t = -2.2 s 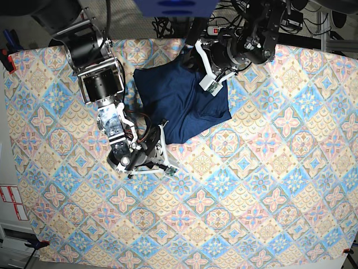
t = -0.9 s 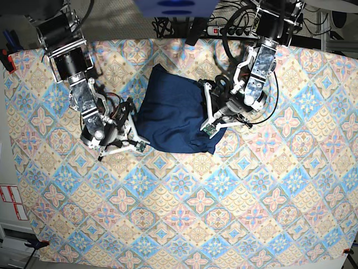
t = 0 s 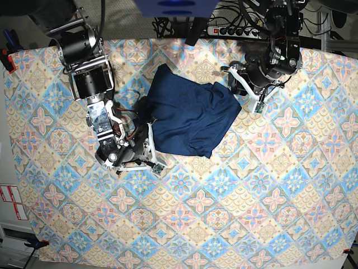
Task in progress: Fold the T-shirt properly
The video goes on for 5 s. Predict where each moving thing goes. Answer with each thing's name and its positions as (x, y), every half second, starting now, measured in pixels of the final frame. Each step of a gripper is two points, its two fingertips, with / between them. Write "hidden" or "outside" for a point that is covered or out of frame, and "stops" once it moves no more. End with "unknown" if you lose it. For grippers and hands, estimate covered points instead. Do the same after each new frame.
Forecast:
navy blue T-shirt: (189, 113) (181, 117) (173, 121) (167, 126) (167, 129) (167, 131) (167, 131) (157, 136) (142, 143) (136, 144) (129, 146)
robot's left gripper: (236, 88)/(231, 86) (224, 94)/(220, 93) (208, 122)/(203, 120) (199, 149)/(195, 147) (238, 147)/(233, 146) (275, 110)/(270, 110) (274, 101)/(270, 102) (274, 102)/(270, 104) (274, 102)/(270, 104) (274, 102)/(270, 104) (274, 108)/(270, 109)
robot's right gripper: (141, 142)/(141, 142) (139, 136)/(139, 136) (120, 122)/(120, 122) (112, 116)/(112, 116) (143, 111)/(143, 111) (191, 116)/(191, 117) (195, 103)/(195, 104) (198, 105)/(198, 105) (159, 126)/(158, 126) (143, 133)/(143, 133) (131, 132)/(131, 132)

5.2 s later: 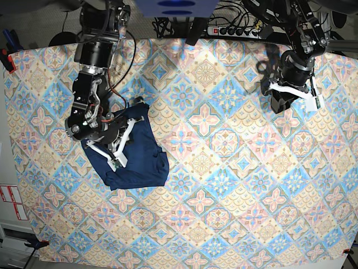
robot's left gripper: (274, 107)/(270, 109) (274, 107)/(270, 108) (274, 105)/(269, 106) (273, 103)/(269, 104) (273, 101)/(269, 102) (273, 98)/(269, 99) (273, 97)/(269, 99) (273, 94)/(269, 95) (271, 61)/(271, 62) (267, 21)/(267, 21) outside
robot's right gripper: (127, 133)/(127, 133) (139, 122)/(138, 122) (108, 130)/(108, 130) (127, 103)/(127, 103) (150, 102)/(150, 102) (132, 112)/(132, 112) (148, 107)/(148, 107) (147, 127)/(146, 127) (84, 76)/(84, 76) (57, 16)/(57, 16) outside

